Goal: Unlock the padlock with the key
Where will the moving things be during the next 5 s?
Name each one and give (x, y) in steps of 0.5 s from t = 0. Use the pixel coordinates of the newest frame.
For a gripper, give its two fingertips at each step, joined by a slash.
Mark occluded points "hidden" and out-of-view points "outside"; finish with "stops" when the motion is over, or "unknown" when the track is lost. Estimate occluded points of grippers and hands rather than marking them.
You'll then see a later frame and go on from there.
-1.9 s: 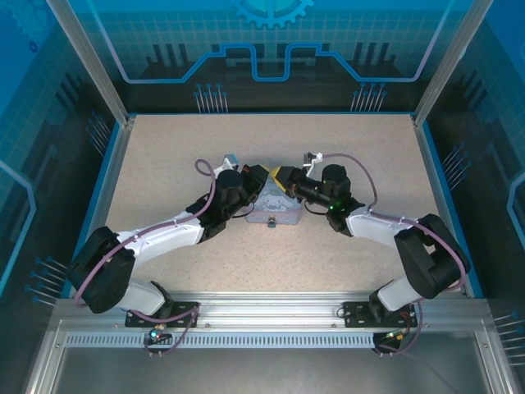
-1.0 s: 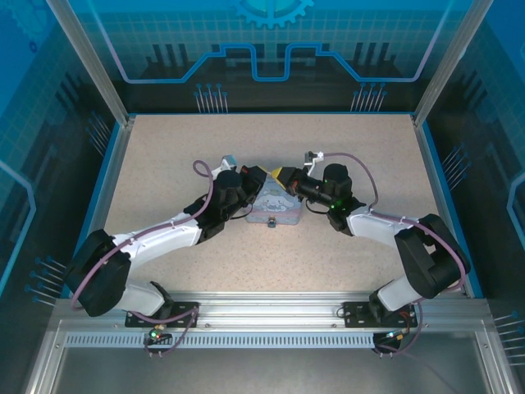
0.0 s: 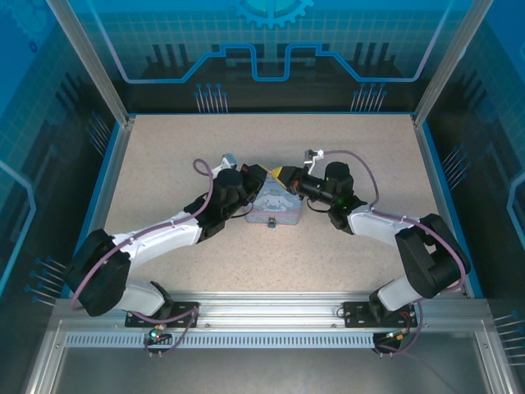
small metal key: (270, 173) (271, 173) (277, 174) (291, 179) (298, 183) (293, 187) (289, 191) stops
small padlock: (272, 223) (272, 223) (272, 223) (272, 223) (272, 223) (272, 223) (272, 223) (274, 222) (277, 220) (279, 218) (280, 216)
robot's left gripper: (265, 170)/(265, 170) (267, 170)/(267, 170) (255, 176)/(264, 161) (233, 195)/(252, 186) (247, 231)/(268, 235) (258, 235)/(279, 242) (259, 226)/(282, 234) (266, 220)/(288, 228) (274, 220)/(295, 228) (278, 217)/(296, 222) (278, 220)/(293, 222)
robot's right gripper: (273, 173)/(273, 173) (275, 173)/(275, 174) (281, 174)/(281, 175) (303, 176)/(303, 176) (300, 183)/(300, 183) (291, 187)/(292, 188) stops

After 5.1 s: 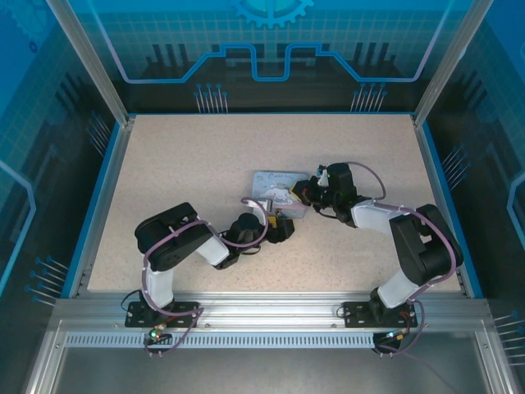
small metal key: (289, 192) (289, 192) (289, 192) (289, 192) (289, 192) (288, 192) (288, 192) (288, 192) (296, 189) (305, 189) (303, 205)
small padlock: (280, 216) (280, 215) (281, 216) (281, 216) (281, 215) (281, 215) (281, 214) (283, 215) (284, 210) (284, 204) (285, 201)
robot's left gripper: (279, 220)/(293, 222) (281, 219)/(293, 221) (284, 219)/(296, 221) (282, 220)/(292, 221) (284, 219)/(291, 220) (284, 218)/(292, 218) (285, 218)/(290, 217) (286, 219)/(288, 218) (284, 212)/(285, 211) (286, 206)/(287, 204) (287, 199)/(288, 197)
robot's right gripper: (291, 189)/(291, 190) (291, 190)/(291, 190) (291, 190)/(291, 190) (291, 190)/(291, 190) (291, 190)/(291, 190) (290, 190)/(291, 190) (290, 190)/(291, 190) (290, 190)/(291, 190) (299, 170)/(299, 171) (311, 199)/(311, 199) (309, 216)/(309, 216)

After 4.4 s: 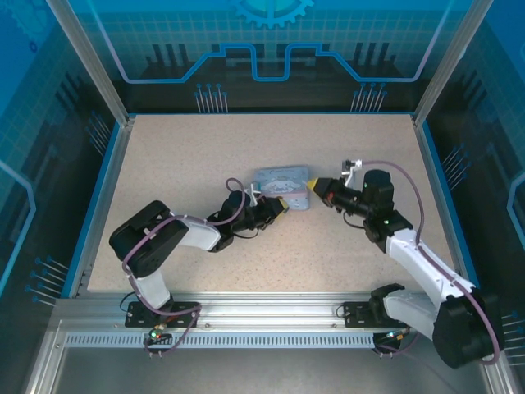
small metal key: (305, 185) (303, 201) (301, 217) (295, 209) (294, 206) (292, 205) (290, 204) (290, 204) stops
robot's left gripper: (284, 208)/(286, 206) (287, 201)/(288, 199) (286, 199)/(287, 197) (285, 198)/(286, 197) (285, 199)/(285, 197) (285, 199)/(285, 197) (285, 198)/(285, 196) (285, 198)/(285, 196) (284, 198)/(285, 196) stops
robot's right gripper: (310, 183)/(310, 184) (311, 217)/(311, 217) (304, 213)/(304, 214) (299, 209)/(299, 209) (299, 206)/(299, 206) (296, 205)/(297, 205) (295, 205)/(296, 205) (295, 203)/(295, 204) (294, 202)/(294, 203) stops

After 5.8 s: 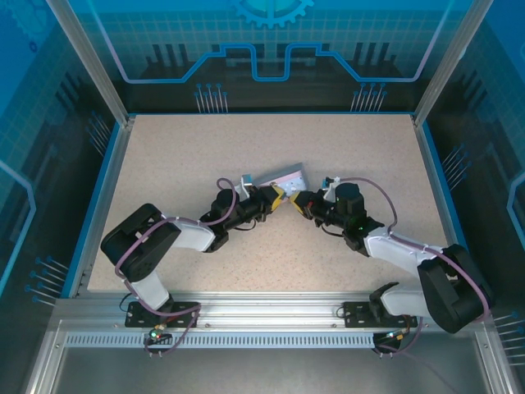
blue and pink tin box: (279, 185) (275, 184) (275, 184) (271, 182) (268, 180) (267, 180) (269, 183) stops
small metal key: (288, 199) (285, 197) (285, 197) (282, 195) (279, 193) (278, 193) (279, 196) stops
small padlock: (281, 195) (279, 193) (279, 193) (276, 191) (273, 189) (272, 190) (273, 193) stops
robot's left gripper: (282, 195)/(282, 193) (279, 193)/(279, 191) (279, 193)/(280, 191) (276, 192)/(277, 190) (275, 191)/(275, 189) (272, 189)/(272, 187) (273, 194)/(274, 192) (273, 194)/(273, 192) (273, 194)/(273, 193) (273, 195)/(273, 193) (274, 199)/(275, 197)
robot's right gripper: (292, 198)/(292, 198) (288, 195)/(288, 196) (289, 196)/(289, 196) (286, 194)/(286, 195) (284, 193)/(284, 193) (281, 191)/(281, 192) (283, 196)/(283, 196) (281, 196)/(281, 197) (278, 196)/(278, 196) (276, 194)/(278, 201) (281, 191)/(289, 207)

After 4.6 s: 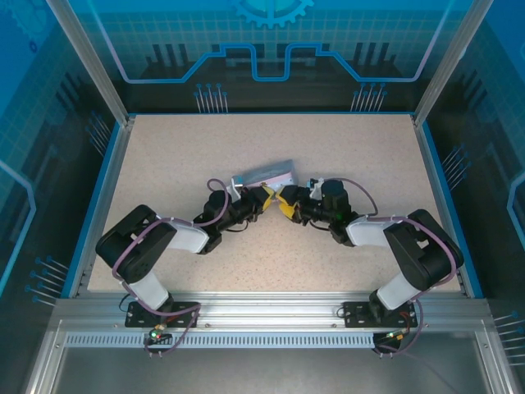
small metal key: (276, 198) (279, 200) (281, 203) (283, 206) (283, 206) (283, 206) (283, 204) (282, 202) (283, 202) (282, 209) (277, 218)
small padlock: (272, 194) (274, 196) (276, 198) (277, 200) (278, 201) (278, 201) (278, 200) (278, 197) (278, 197) (277, 204) (272, 213)
robot's left gripper: (272, 195)/(273, 193) (275, 200)/(275, 198) (277, 202)/(278, 200) (278, 202)/(279, 200) (278, 202)/(279, 200) (278, 202)/(279, 200) (278, 201)/(279, 199) (279, 197)/(280, 195) (280, 197)/(280, 195) (275, 206)/(277, 205) (269, 219)/(275, 214)
robot's right gripper: (276, 194)/(280, 205) (285, 189)/(295, 201) (293, 203)/(302, 200) (282, 214)/(293, 205) (280, 215)/(290, 205) (280, 212)/(290, 203) (283, 208)/(284, 207) (281, 206)/(282, 205) (282, 199)/(290, 197) (286, 208)/(296, 209) (280, 211)/(290, 214)

